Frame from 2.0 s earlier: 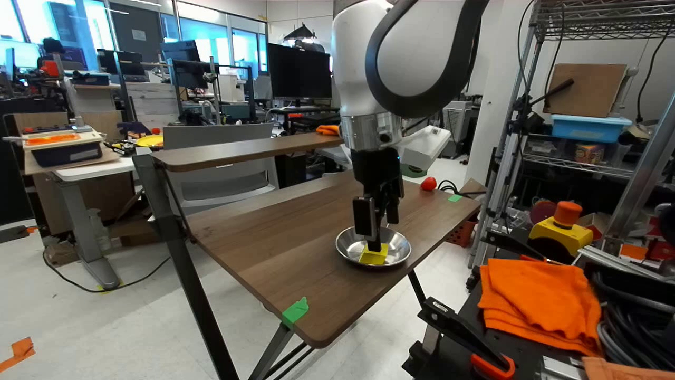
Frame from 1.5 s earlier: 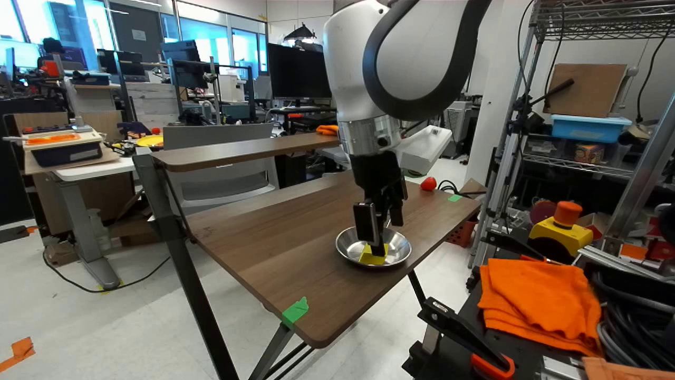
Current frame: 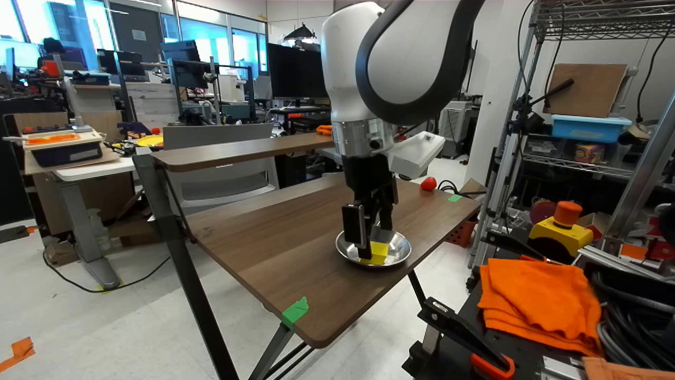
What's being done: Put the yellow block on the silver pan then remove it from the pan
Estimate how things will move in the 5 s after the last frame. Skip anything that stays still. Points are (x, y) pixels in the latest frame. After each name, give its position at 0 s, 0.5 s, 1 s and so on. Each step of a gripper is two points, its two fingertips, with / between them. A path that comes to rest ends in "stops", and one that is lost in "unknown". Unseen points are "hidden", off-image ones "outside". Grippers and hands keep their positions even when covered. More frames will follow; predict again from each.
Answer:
gripper: (386, 229)/(366, 256) (385, 229)/(367, 256) (389, 231)/(370, 258) (391, 232)/(373, 260) (390, 239)/(377, 258) (389, 243)/(380, 257) (388, 243)/(379, 257) (379, 233)/(370, 247) (379, 202)/(365, 216) (390, 177)/(373, 187) (393, 174)/(369, 186)

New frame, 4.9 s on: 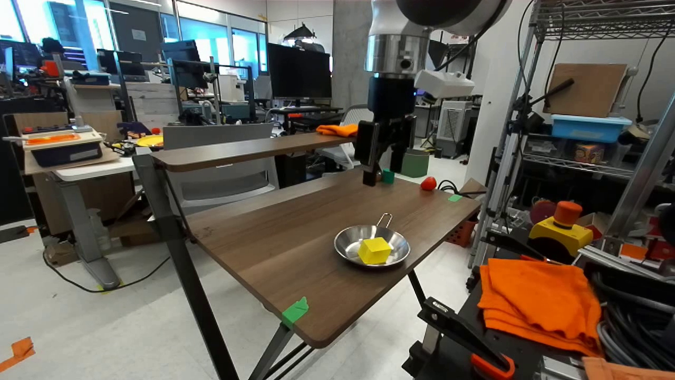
gripper: (395, 172)/(371, 184) (384, 190)/(361, 203) (394, 189)/(368, 208) (399, 202)/(366, 223) (375, 223)/(339, 238) (382, 214)/(348, 231) (398, 221)/(359, 240) (398, 231)/(358, 250) (401, 229)/(362, 248) (401, 225)/(363, 245) (401, 222)/(363, 242)

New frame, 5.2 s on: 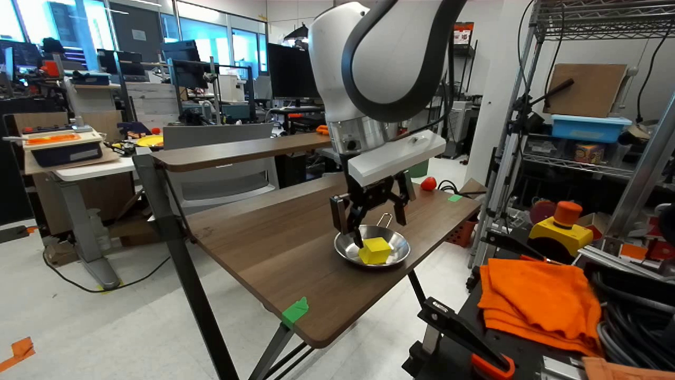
gripper: (399, 223)/(361, 244) (389, 236)/(366, 249) (380, 243)/(375, 246) (388, 235)/(365, 251) (390, 230)/(356, 253) (390, 236)/(354, 254) (391, 235)/(355, 254) (391, 229)/(355, 246) (394, 230)/(359, 248) (399, 228)/(363, 246) (402, 214)/(367, 230)

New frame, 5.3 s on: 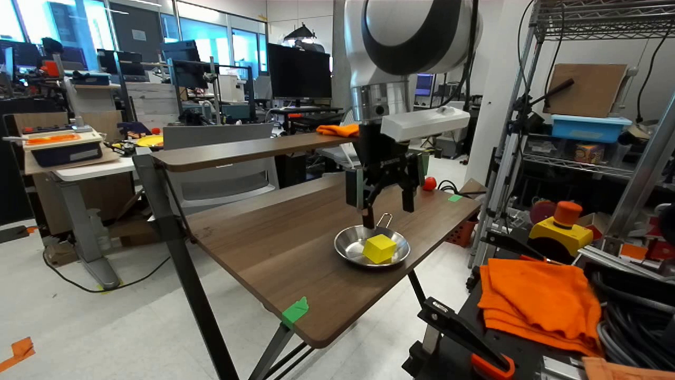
gripper: (407, 211)/(371, 226) (407, 202)/(372, 212) (405, 199)/(373, 209) (405, 206)/(373, 219) (411, 203)/(379, 216) (418, 203)/(387, 218) (412, 212)/(382, 228) (403, 215)/(374, 230) (399, 219)/(367, 234) (398, 222)/(365, 236) (401, 229)/(370, 245)

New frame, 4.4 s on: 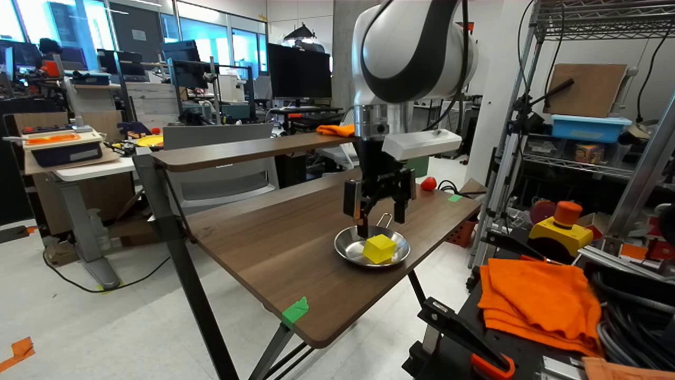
gripper: (398, 222)/(365, 236) (400, 227)/(368, 242) (404, 233)/(375, 251) (408, 235)/(379, 254) (399, 233)/(370, 251) (388, 237)/(360, 255) (388, 237)/(361, 255) (389, 236)/(362, 254) (391, 238)/(364, 256) (395, 243)/(369, 261) (390, 251)/(377, 260)

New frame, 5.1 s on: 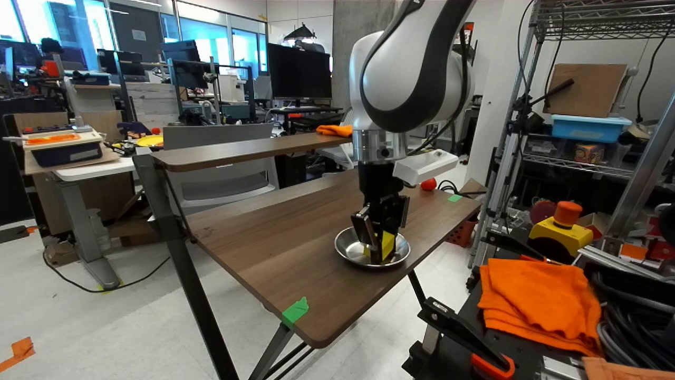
yellow block: (381, 245) (379, 240) (377, 214) (401, 163) (425, 146) (446, 139) (450, 145) (447, 145) (442, 144) (438, 143) (436, 154)
gripper: (389, 251)/(378, 260) (387, 248)/(376, 257) (384, 222)/(373, 230) (406, 171)/(394, 176) (429, 154)/(416, 157) (456, 147)/(441, 151) (458, 154)/(443, 156) (466, 155)/(450, 157) (459, 141)/(444, 144) (446, 151)/(433, 153) (442, 163)/(431, 165)

